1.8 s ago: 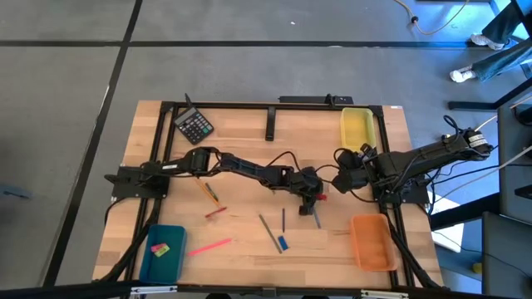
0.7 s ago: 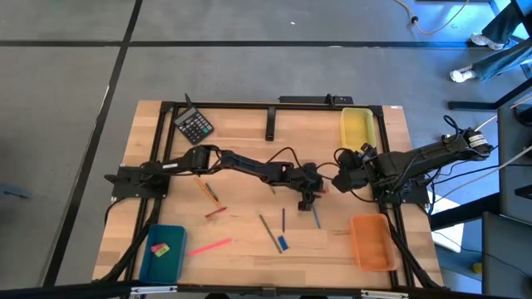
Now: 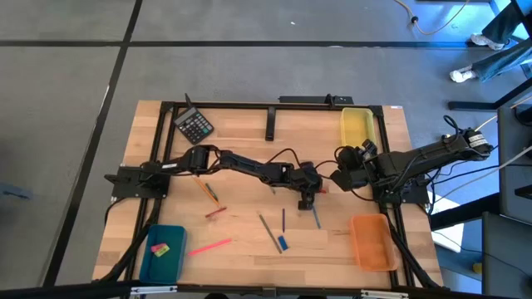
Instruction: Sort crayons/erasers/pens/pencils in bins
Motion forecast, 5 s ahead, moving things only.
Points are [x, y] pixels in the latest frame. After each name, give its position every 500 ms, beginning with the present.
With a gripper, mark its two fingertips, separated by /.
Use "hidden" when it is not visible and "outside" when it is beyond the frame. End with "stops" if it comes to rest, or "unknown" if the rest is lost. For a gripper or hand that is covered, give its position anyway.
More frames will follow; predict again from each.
robot's left gripper: [318, 187]/[318, 190] [317, 185]/[317, 185] [313, 193]/[313, 193] [312, 195]/[312, 196] [293, 204]/[293, 205] [268, 200]/[269, 201] [228, 199]/[228, 199] [179, 225]/[180, 226] [153, 246]/[154, 247] [158, 239]/[158, 240] [156, 236]/[161, 241]
robot's right gripper: [338, 157]/[344, 151] [344, 149]/[351, 144] [339, 152]/[346, 147] [321, 172]/[325, 165] [319, 178]/[322, 171] [318, 177]/[321, 170] [316, 170]/[320, 164] stops

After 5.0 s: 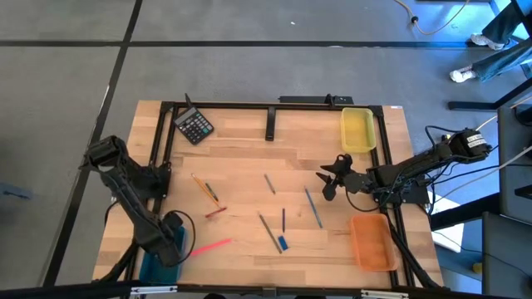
green pencil: [270, 233] [270, 233] [270, 233] [270, 233] [270, 233] [270, 233] [270, 233] [257, 235] stops
robot's left gripper: [156, 236]/[161, 241] [166, 232]/[171, 238] [209, 226]/[212, 232] [252, 223]/[253, 230] [285, 214]/[283, 222] [294, 228]/[288, 238] [288, 237]/[280, 244] [286, 239]/[279, 245] [283, 237]/[280, 240] [285, 222]/[283, 225] [278, 208]/[277, 212]

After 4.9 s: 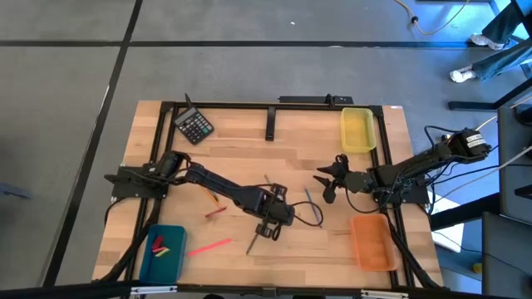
robot's left gripper: [281, 210]/[280, 213] [221, 202]/[221, 204] [175, 230]/[175, 233] [159, 254]/[159, 257] [162, 245]/[163, 250] [151, 236]/[152, 245] [161, 229]/[164, 238] [201, 210]/[203, 218] [252, 198]/[254, 206] [256, 220]/[258, 227] [259, 219]/[262, 226]
robot's right gripper: [314, 176]/[317, 170] [314, 176]/[317, 170] [312, 173]/[316, 167] [312, 170]/[316, 164] [313, 164]/[317, 158] [309, 166]/[313, 160] [308, 169]/[312, 162] [312, 181]/[315, 176] [318, 182]/[322, 175] [317, 181]/[321, 175] [317, 175]/[322, 169]

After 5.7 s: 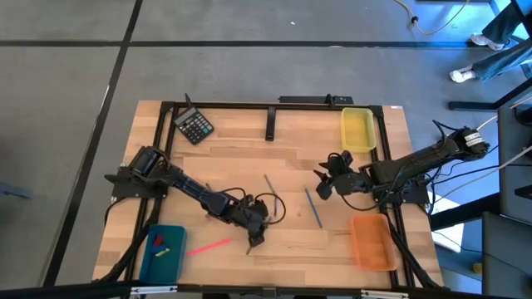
green pencil: [257, 235] [253, 233] hidden hidden hidden [261, 191] [264, 192] [266, 194] stops
robot's left gripper: [261, 223]/[263, 230] [258, 222]/[259, 230] [259, 221]/[259, 222] [263, 214]/[263, 215] [270, 187]/[270, 187] [273, 182]/[274, 183] [277, 183]/[277, 184] [277, 188]/[277, 189] stops
robot's right gripper: [314, 171]/[319, 164] [313, 166]/[318, 160] [313, 166]/[318, 160] [313, 166]/[318, 160] [305, 171]/[310, 165] [287, 186]/[290, 179] [280, 185]/[282, 178] [278, 188]/[279, 179] [278, 194]/[278, 185] [284, 198]/[282, 189] [282, 190]/[282, 182]

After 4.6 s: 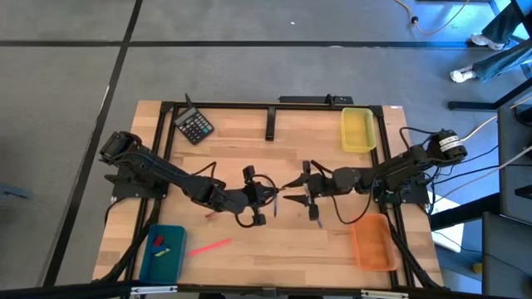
green pencil: [267, 196] [269, 194] [271, 190] [275, 186] [278, 185] hidden hidden hidden [353, 126] [356, 129] [359, 132]
robot's left gripper: [278, 191]/[278, 192] [279, 188]/[280, 189] [280, 187]/[280, 188] [285, 181]/[285, 182] [287, 181]/[287, 181] [286, 178]/[287, 182] [277, 163]/[281, 172] [269, 166]/[272, 175] [272, 160]/[274, 168] [265, 150]/[267, 157] [266, 146]/[268, 153]
robot's right gripper: [283, 197]/[282, 188] [282, 189]/[282, 183] [282, 188]/[282, 186] [280, 191]/[280, 181] [270, 193]/[269, 186] [276, 184]/[276, 182] [305, 162]/[305, 161] [329, 135]/[330, 134] [350, 119]/[351, 119] [358, 128]/[359, 128] [360, 130]/[361, 129]

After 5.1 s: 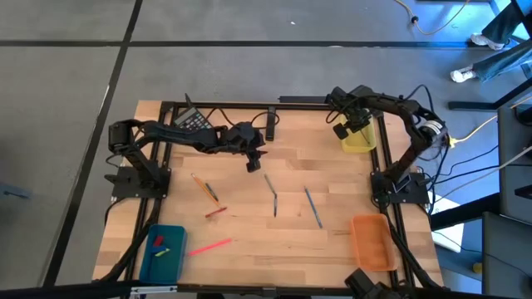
light blue pencil: [313, 208] [313, 208] [313, 208] [313, 208] [313, 207] [316, 207] [315, 206] [309, 189] [314, 184] [309, 195] [308, 199]
robot's left gripper: [266, 145]/[267, 152] [261, 139]/[263, 146] [260, 141]/[263, 148] [292, 170]/[291, 178] [317, 197]/[315, 204] [312, 203]/[309, 210] [309, 200]/[307, 204] [306, 189]/[306, 189] [308, 184]/[308, 184] [303, 192]/[302, 192] [302, 193]/[302, 193]
robot's right gripper: [359, 130]/[361, 130] [356, 131]/[361, 129] [354, 119]/[361, 115] [327, 137]/[332, 131] [330, 157]/[333, 152] [333, 157]/[336, 151] [336, 161]/[339, 156] [336, 164]/[339, 159] [324, 178]/[325, 173] [313, 197]/[311, 189] [306, 204]/[305, 198]

